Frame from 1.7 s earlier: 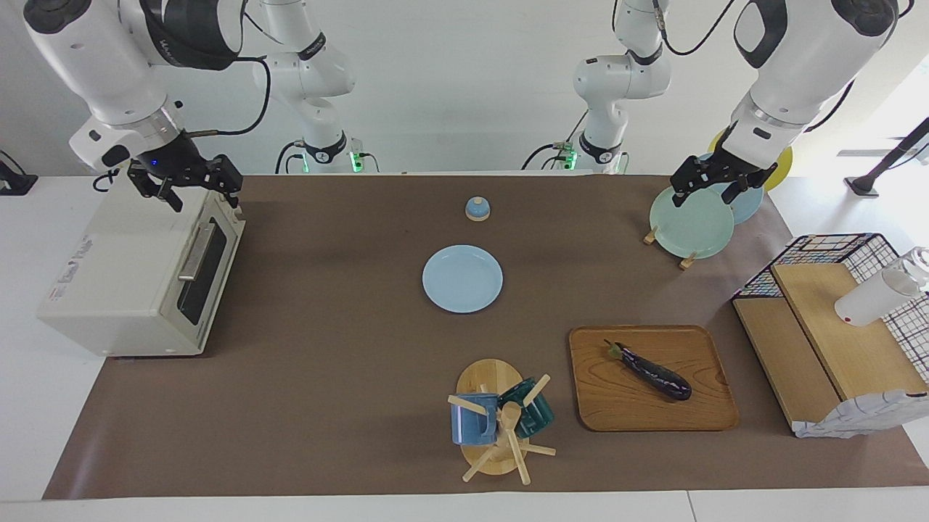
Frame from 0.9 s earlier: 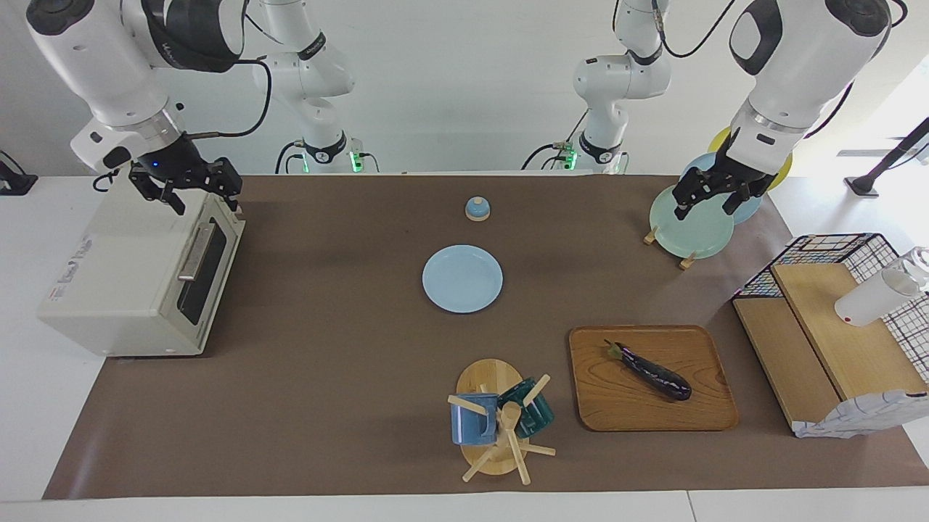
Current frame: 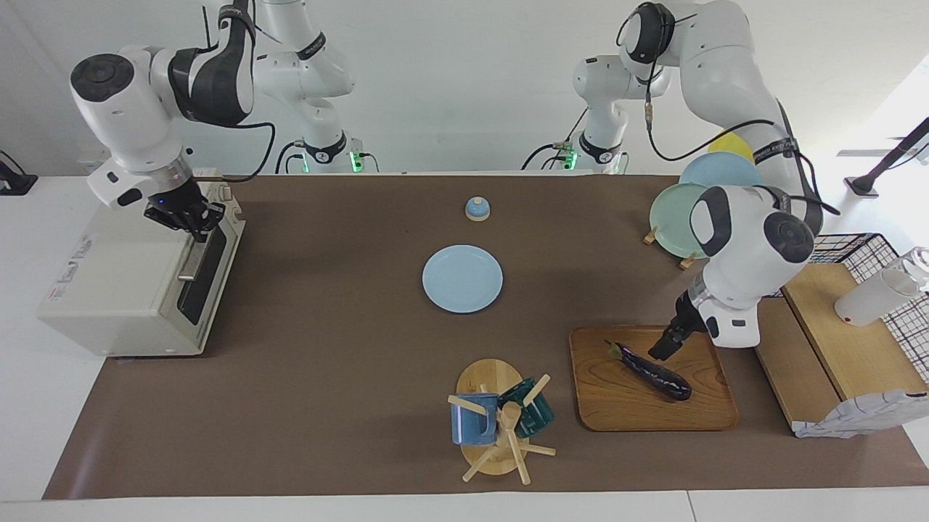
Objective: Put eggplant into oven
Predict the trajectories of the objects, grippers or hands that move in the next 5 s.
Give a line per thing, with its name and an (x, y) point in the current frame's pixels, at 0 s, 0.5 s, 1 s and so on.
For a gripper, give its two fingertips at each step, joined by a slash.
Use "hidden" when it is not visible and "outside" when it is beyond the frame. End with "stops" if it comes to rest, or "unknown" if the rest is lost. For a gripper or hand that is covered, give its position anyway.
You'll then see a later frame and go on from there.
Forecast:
dark purple eggplant: (652, 373) (652, 373) (652, 373) (655, 370) (636, 349) (556, 314) (489, 286) (476, 280) stops
oven door with glass window: (206, 274) (208, 275) (210, 276) (224, 279) (246, 290) stops
robot's left gripper: (659, 352)/(680, 324) (661, 392)/(668, 356) (656, 390)/(663, 357) (663, 382)/(667, 367) (640, 362)/(648, 348) (520, 308)/(537, 302) (473, 289)/(489, 289) (470, 284)/(487, 285) (474, 281)/(513, 282) (587, 277)/(631, 274) (652, 254)/(696, 247)
robot's right gripper: (201, 239)/(202, 239) (200, 250)/(200, 250) (224, 258)/(224, 258) (266, 277)/(266, 277) (289, 296)/(289, 296) (307, 298)/(308, 298) (311, 296)/(333, 295) (299, 288)/(343, 283) (311, 287)/(355, 281) (421, 265)/(465, 265) (497, 273)/(537, 275)

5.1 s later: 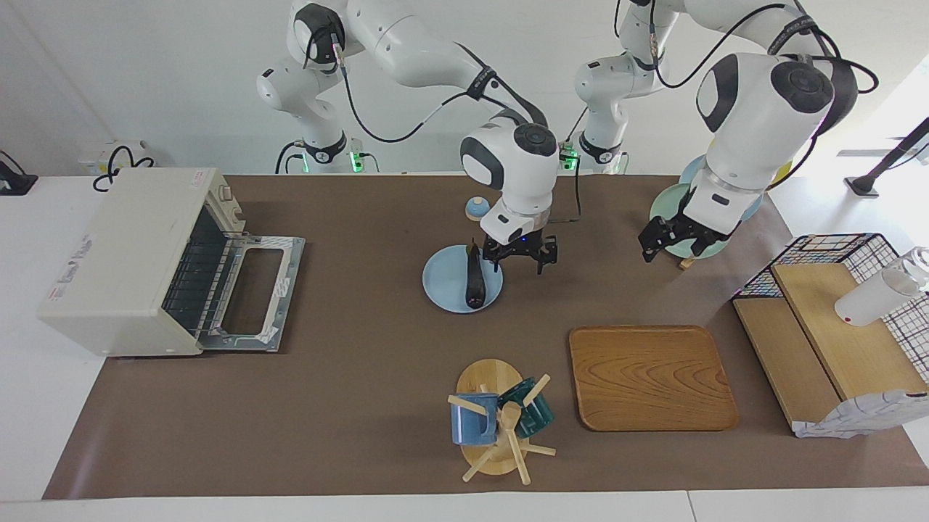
dark purple eggplant: (475, 277) (475, 277) (473, 274) (401, 279) (295, 282) (208, 284) (189, 282) (190, 280) (196, 277) stops
light blue plate: (463, 278) (463, 278) (464, 273) (407, 278) (305, 279) (223, 280) (208, 279) stops
robot's left gripper: (653, 243)/(699, 236) (644, 228)/(689, 219) (664, 217)/(710, 213) (674, 208)/(720, 205) (675, 212)/(721, 209) (677, 212)/(724, 210) (680, 211)/(728, 209) stops
robot's right gripper: (496, 275)/(535, 277) (493, 279)/(513, 280) (499, 276)/(502, 276) (459, 271)/(460, 271) (328, 265)/(330, 265) (254, 268)/(255, 268) (243, 269)/(244, 269) (243, 272)/(264, 269) (306, 295)/(306, 295) (303, 300)/(303, 300) (295, 299)/(296, 299)

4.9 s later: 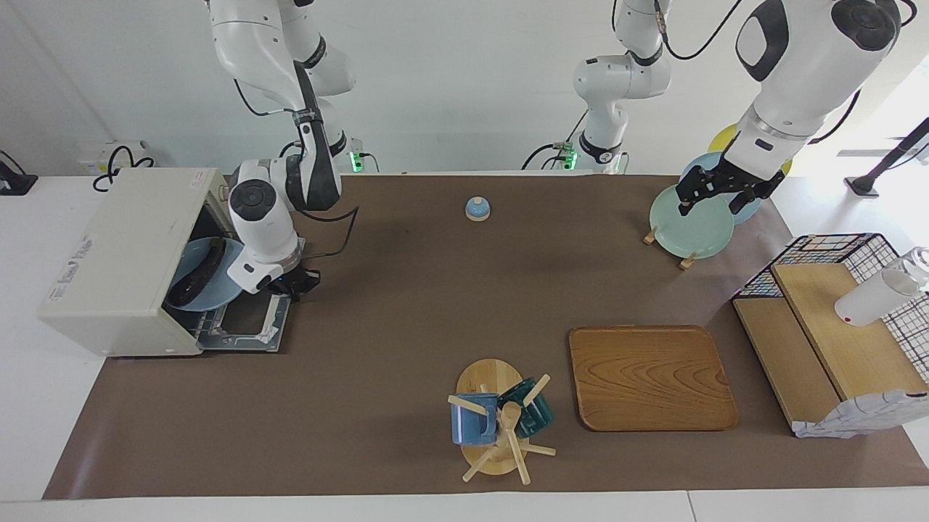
light blue plate: (208, 274) (196, 273) (185, 273) (176, 273) stops
oven door with glass window: (253, 293) (235, 285) (219, 278) (210, 275) stops
robot's right gripper: (296, 299)/(296, 299) (293, 295)/(293, 295) (233, 264)/(233, 264) (213, 255)/(214, 255) (187, 246)/(191, 246) (197, 237)/(231, 228) (182, 229)/(235, 220) (209, 220)/(264, 214) (202, 215)/(256, 211) (192, 201)/(247, 197) (195, 201)/(248, 198)

